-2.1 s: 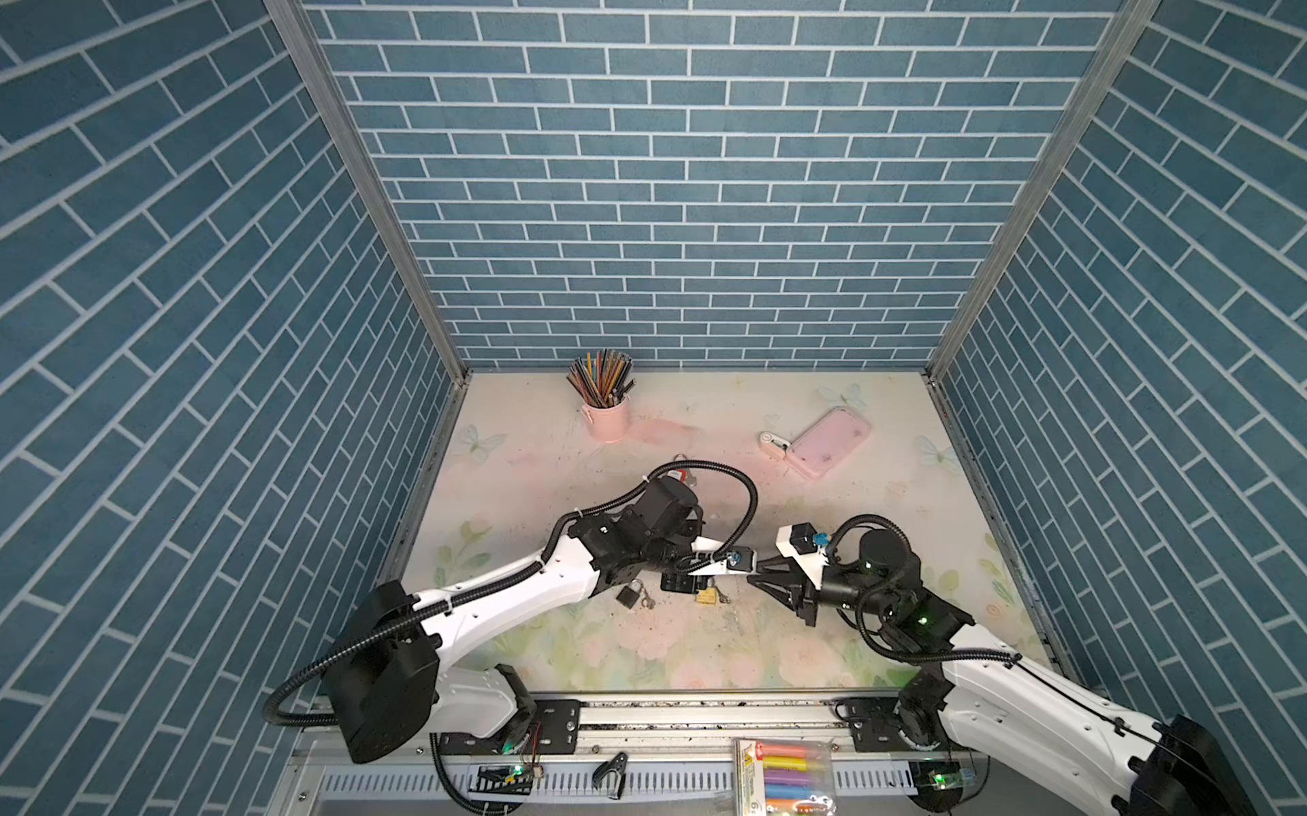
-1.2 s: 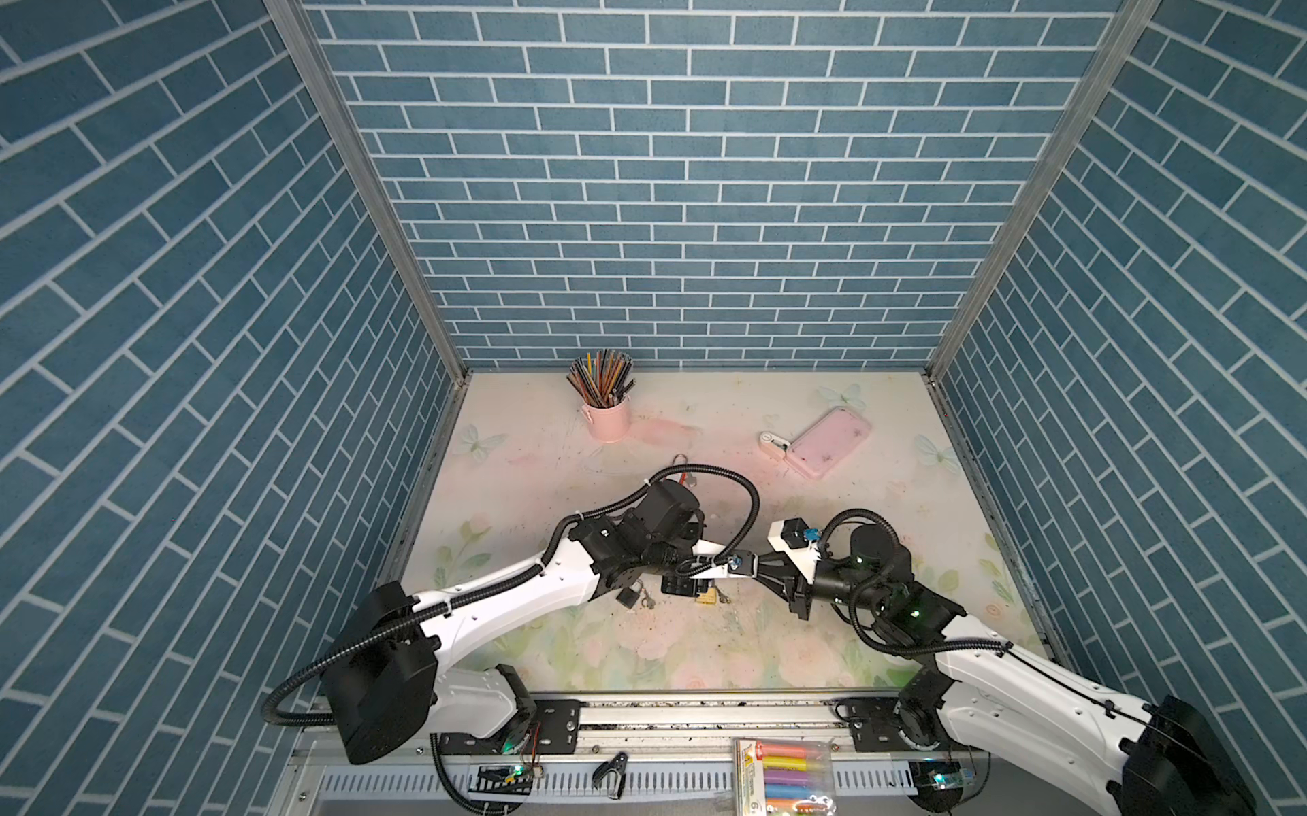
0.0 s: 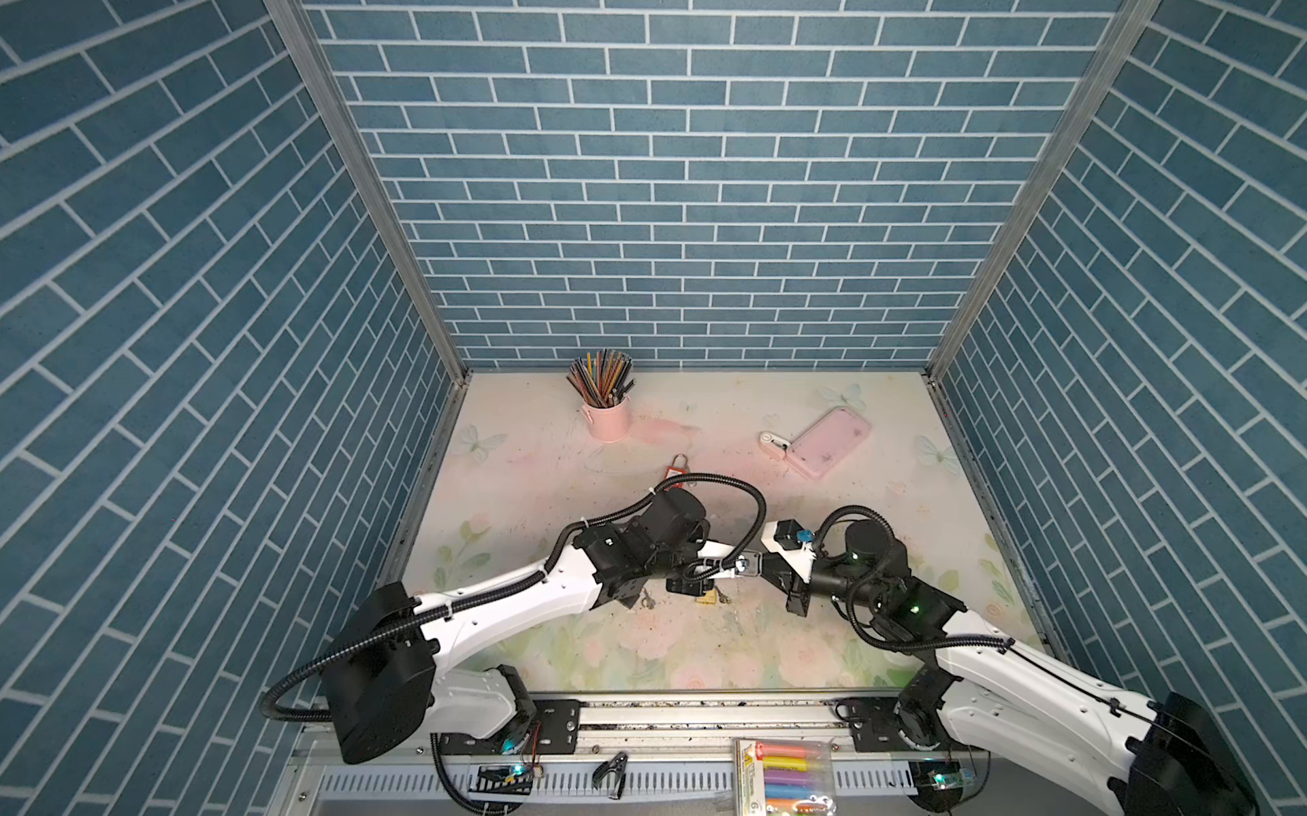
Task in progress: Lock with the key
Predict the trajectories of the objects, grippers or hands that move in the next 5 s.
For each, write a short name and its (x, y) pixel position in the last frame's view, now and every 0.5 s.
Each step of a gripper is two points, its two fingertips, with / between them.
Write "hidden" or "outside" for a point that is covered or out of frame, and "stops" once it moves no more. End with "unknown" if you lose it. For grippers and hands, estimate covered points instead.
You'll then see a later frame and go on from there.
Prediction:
robot's left gripper: (725, 553)/(724, 561) (730, 560)/(729, 568) (729, 569)/(728, 576) (728, 571)/(727, 579) (725, 570)/(724, 577) (723, 564)/(723, 572) (721, 566)/(721, 574) (722, 582)/(722, 590) (722, 585)/(722, 592) (729, 573)/(729, 581) (724, 561)/(725, 569)

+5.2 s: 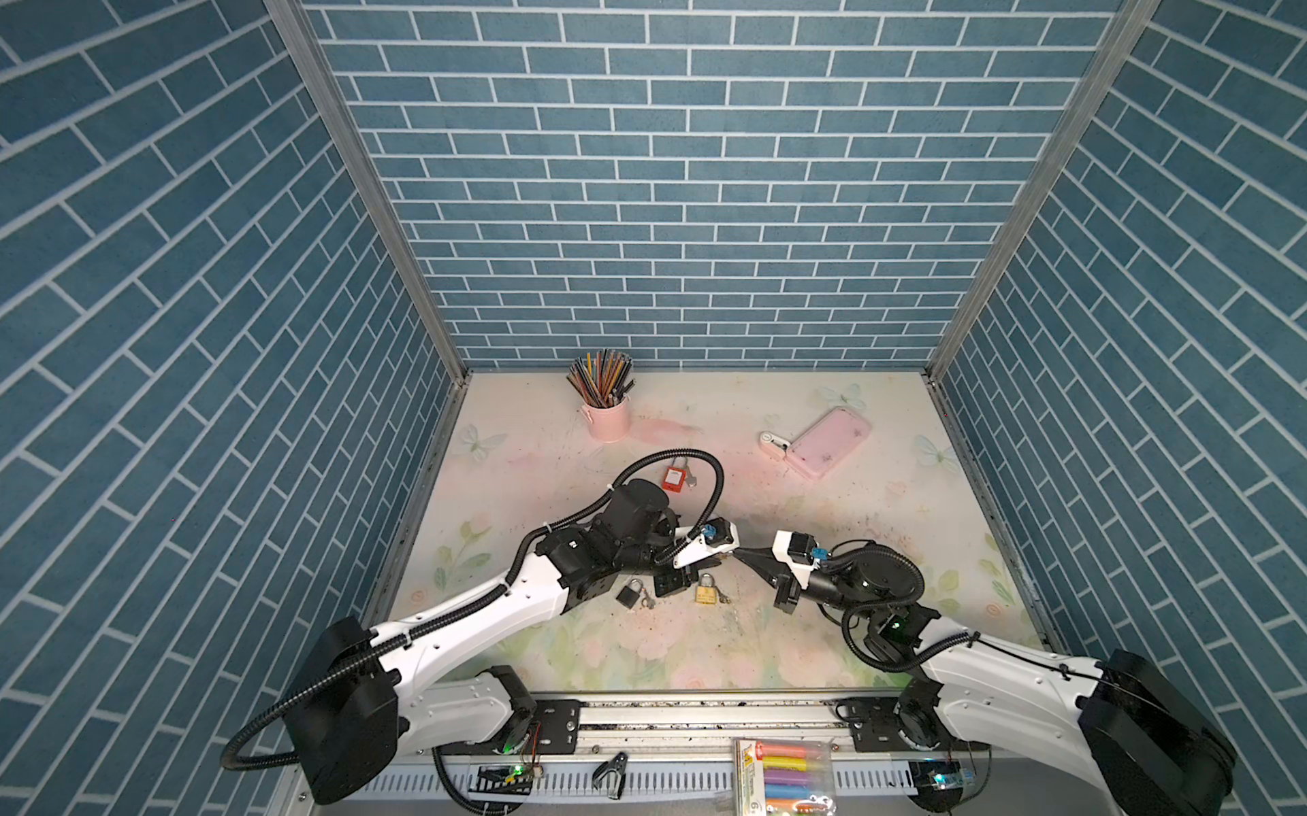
small brass padlock: hidden hidden (727, 524) (738, 527) (747, 534) (749, 547) (747, 546) (745, 545) (743, 544) (743, 538) (746, 524)
robot's left gripper: (719, 556)/(721, 563) (742, 535)/(743, 543) (719, 527)/(720, 534) (723, 522)/(723, 527) (749, 523)/(749, 530) (745, 544)/(744, 552) (744, 544)/(744, 551) (741, 541)/(741, 548) (740, 543)/(740, 550) (739, 526)/(739, 553) (717, 507)/(730, 547)
robot's right gripper: (734, 556)/(734, 555) (742, 580)/(742, 579) (771, 531)/(783, 524) (776, 515)/(781, 523) (790, 514)/(795, 513) (777, 519)/(785, 511) (759, 549)/(762, 542) (751, 555)/(754, 550) (754, 547)/(756, 544) (755, 540)/(756, 539) (757, 527)/(758, 526)

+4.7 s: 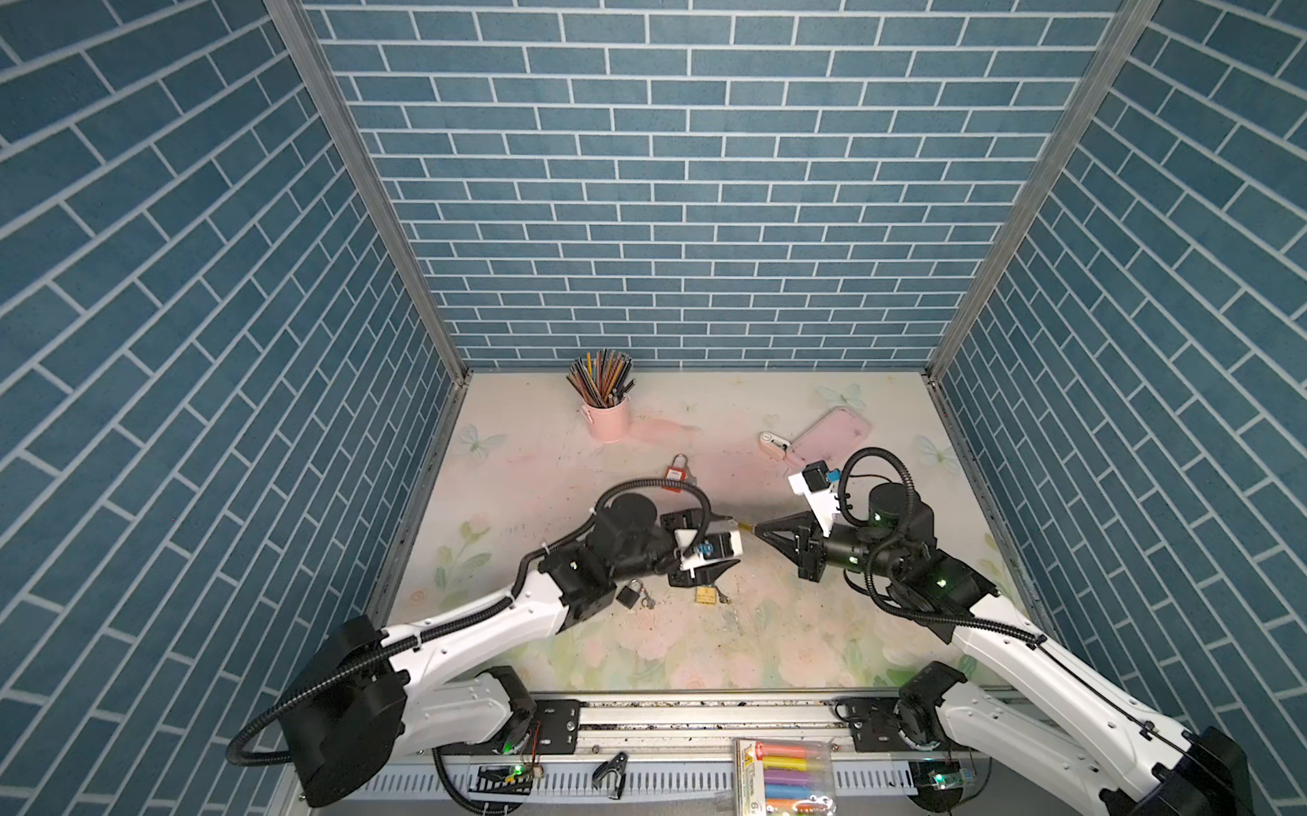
robot's left gripper: (731, 520)/(737, 560) (703, 483)/(723, 516) (723, 493)/(735, 526) (735, 490)/(747, 522) (743, 492)/(751, 517) (746, 498)/(750, 515) (748, 504)/(750, 514) (751, 510)/(753, 523) (748, 559)/(747, 573) stops
robot's right gripper: (757, 529)/(757, 528) (759, 523)/(760, 523) (761, 519)/(761, 519) (759, 517)/(760, 517) (758, 517)/(758, 517) (757, 518)/(758, 518) (757, 518)/(758, 518) (778, 500)/(783, 500) (784, 509)/(792, 510) (769, 558)/(774, 558) (758, 559)/(761, 559)

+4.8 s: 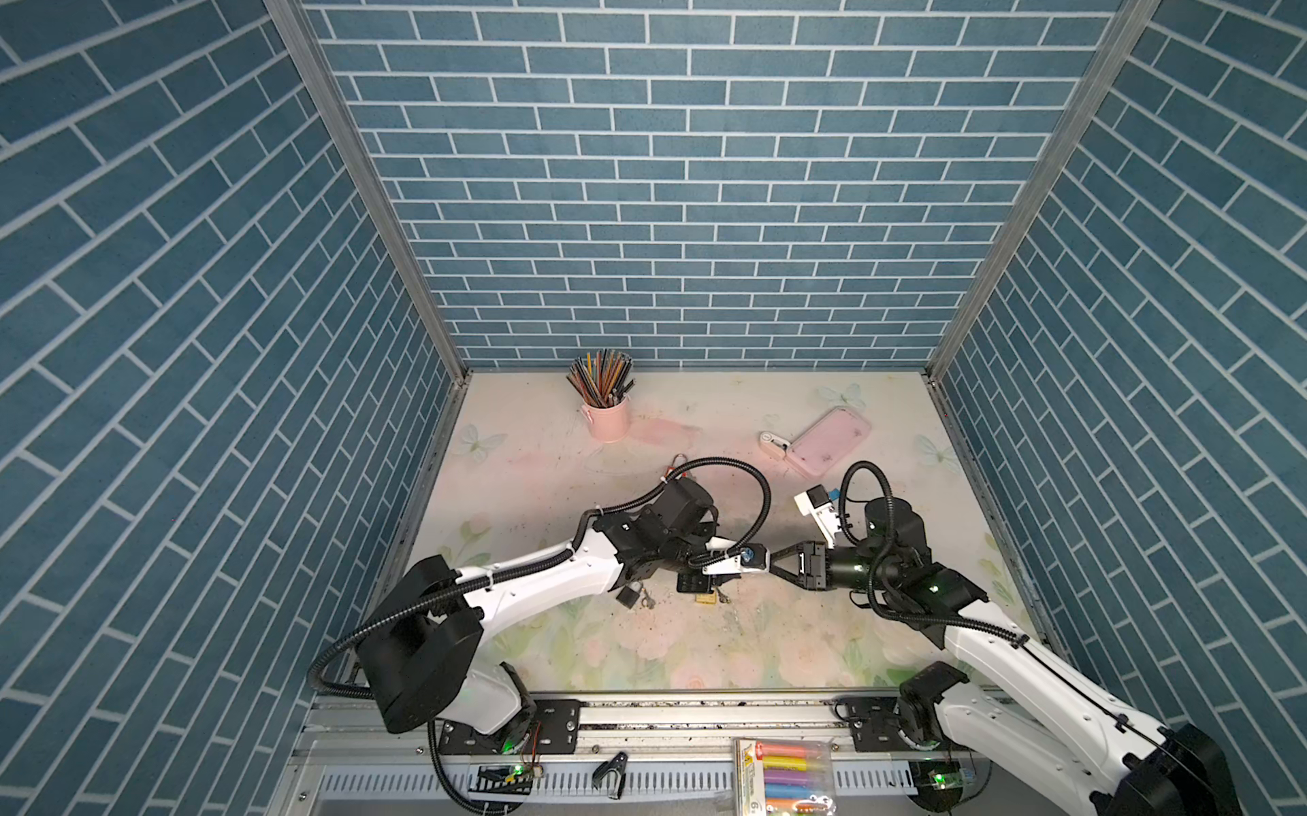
robot's left gripper: (738, 562)/(738, 576) (740, 557)/(739, 571) (739, 556)/(738, 570) (735, 545)/(735, 560) (733, 543)/(733, 557) (729, 546)/(729, 560) (726, 544)/(726, 558) (723, 544)/(723, 558) (728, 531)/(730, 545) (728, 496)/(737, 504) (701, 497)/(708, 493)
robot's right gripper: (761, 562)/(765, 562) (754, 558)/(757, 558) (750, 559)/(751, 559) (746, 552)/(747, 552) (742, 549)/(742, 549) (736, 551)/(736, 551) (731, 549)/(732, 549) (727, 549)/(727, 549) (741, 538)/(744, 539) (785, 517)/(795, 513) (761, 531)/(773, 524)

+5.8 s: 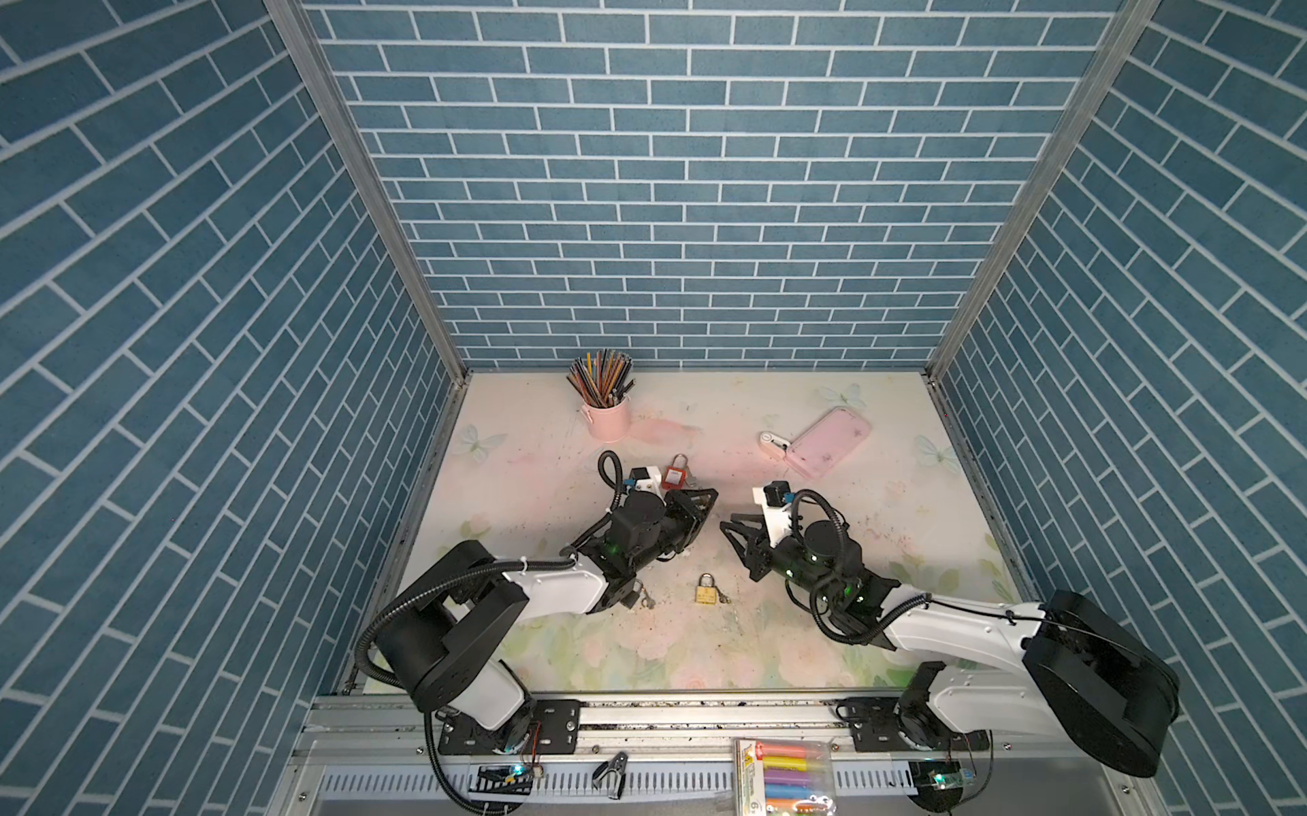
small silver key: hidden hidden hidden hidden hidden (807, 539) (800, 553) (803, 551) (790, 569) stops
robot's left gripper: (711, 500)/(714, 492) (713, 500)/(717, 492) (712, 500)/(716, 492) (711, 499)/(715, 491) (680, 466)/(685, 458) (765, 560)/(776, 562) (760, 567)/(775, 573) (735, 540)/(762, 551) (622, 462)/(654, 464) (584, 463)/(621, 461) (483, 490)/(522, 471)
robot's right gripper: (721, 524)/(731, 518) (708, 514)/(716, 509) (707, 510)/(710, 509) (709, 510)/(709, 509) (727, 556)/(727, 555) (805, 543)/(806, 543) (806, 563)/(806, 563) (807, 561)/(808, 561) (797, 575)/(798, 575) (784, 577)/(790, 580) (823, 490)/(854, 498)

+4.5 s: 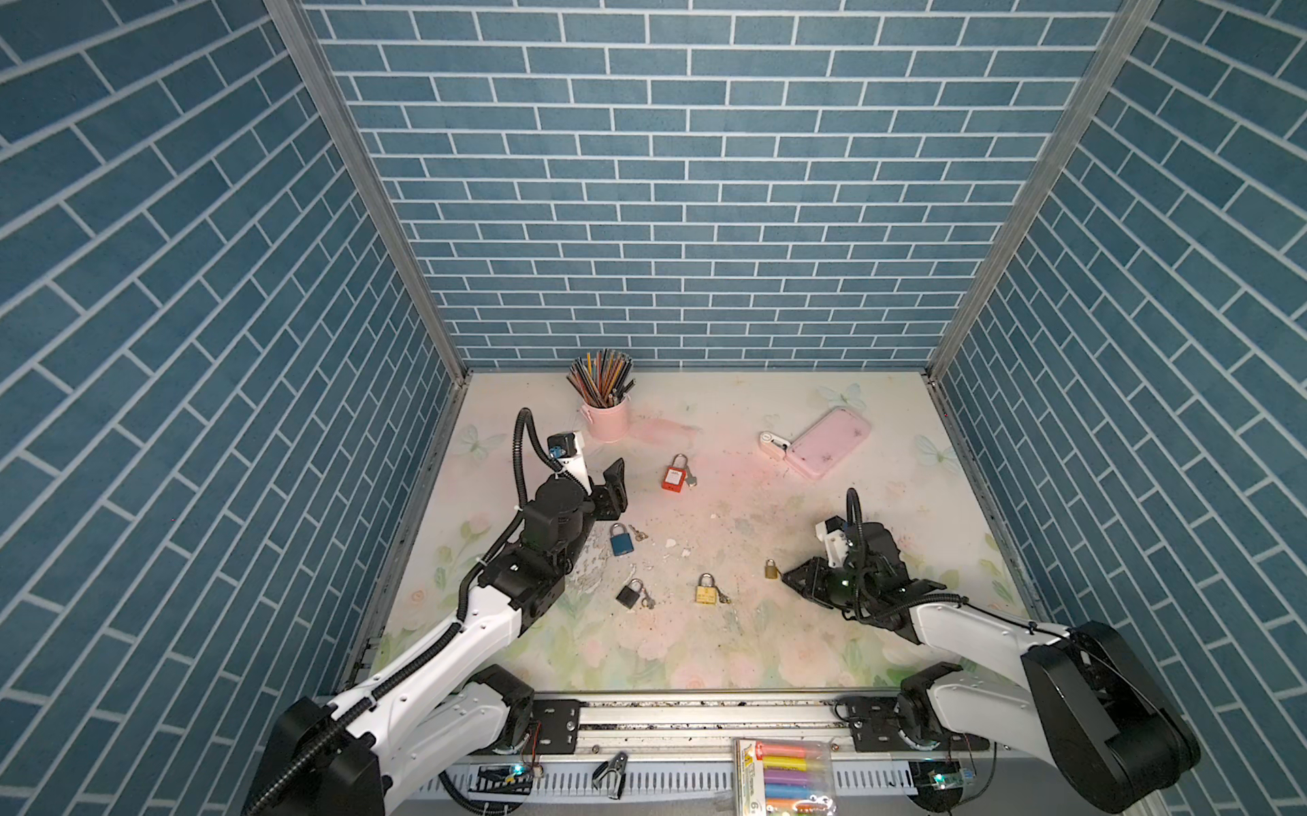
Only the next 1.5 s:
robot's left gripper: (584, 463)/(621, 461) (483, 490)/(522, 471) (497, 494)/(536, 484) (504, 483)/(546, 477)
robot's right gripper: (784, 577)/(790, 580) (824, 490)/(854, 498) (913, 519)/(952, 538) (884, 481)/(924, 489)

